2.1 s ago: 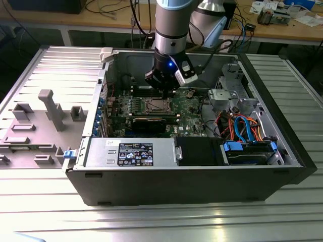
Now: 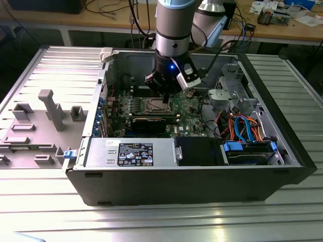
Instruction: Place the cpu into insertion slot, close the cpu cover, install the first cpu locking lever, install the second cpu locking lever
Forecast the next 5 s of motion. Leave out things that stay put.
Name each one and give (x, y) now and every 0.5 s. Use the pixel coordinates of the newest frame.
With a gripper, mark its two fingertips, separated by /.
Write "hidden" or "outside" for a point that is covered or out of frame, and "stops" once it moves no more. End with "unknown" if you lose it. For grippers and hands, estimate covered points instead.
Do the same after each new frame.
gripper: (166, 101)/(165, 101) (166, 101)/(165, 101) (166, 101)/(165, 101) (166, 101)/(165, 101) (166, 101)/(166, 101) (163, 103)/(163, 103) (163, 103)/(163, 103) (162, 104)/(162, 104) (160, 106)/(159, 106) (157, 106)/(156, 106) (157, 106)/(156, 106)

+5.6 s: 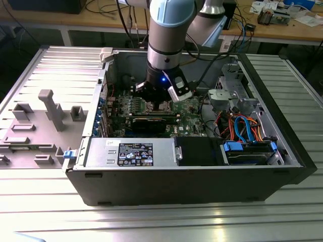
gripper: (156, 108)/(156, 108) (154, 108)/(154, 108) (152, 109)/(152, 109) (150, 110)/(149, 110) stops

